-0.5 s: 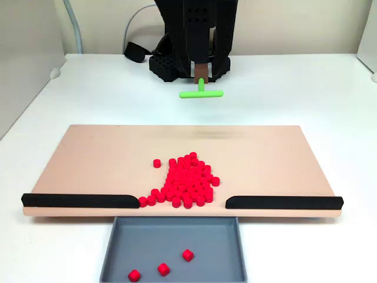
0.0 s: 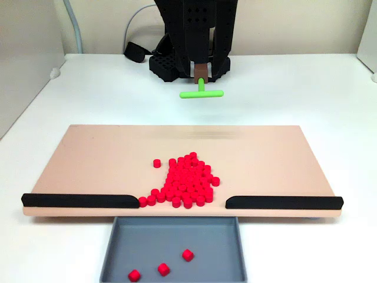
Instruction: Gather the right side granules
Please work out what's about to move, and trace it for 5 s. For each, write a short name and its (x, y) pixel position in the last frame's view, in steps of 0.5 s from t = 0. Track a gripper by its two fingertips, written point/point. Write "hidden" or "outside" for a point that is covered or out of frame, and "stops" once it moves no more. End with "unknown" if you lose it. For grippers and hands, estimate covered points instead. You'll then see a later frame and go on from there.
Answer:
green T-shaped pusher with brown handle: (201, 83) (199, 83) (196, 83) (194, 83) (195, 83) (197, 84) (190, 89) (159, 91) (130, 105) (116, 132) (115, 150)
gripper: (192, 75)/(201, 75) (188, 75)/(197, 75) (183, 75)/(193, 75) (183, 75)/(193, 75) (183, 75)/(193, 75) (183, 75)/(192, 75) (174, 83)/(182, 82) (129, 87)/(133, 83) (103, 98)/(108, 94) (79, 133)/(85, 128) (85, 149)/(90, 144)

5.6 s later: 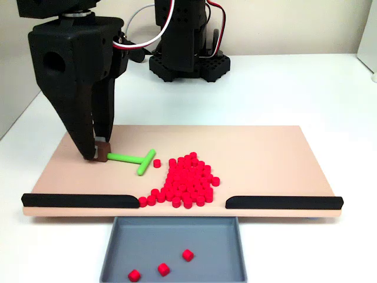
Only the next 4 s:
green T-shaped pusher with brown handle: (123, 157) (139, 159) (145, 160) (134, 143) (133, 111) (170, 95) (187, 92) (185, 97) (185, 96)
small red granule: (157, 163) (170, 165) (176, 166) stops
gripper: (93, 160)/(97, 155) (109, 163)/(113, 157) (116, 163)/(119, 158) (103, 144)/(109, 139) (118, 103)/(128, 103) (167, 86)/(175, 87) (182, 79)/(190, 79) (178, 87)/(186, 87) (176, 86)/(185, 86)

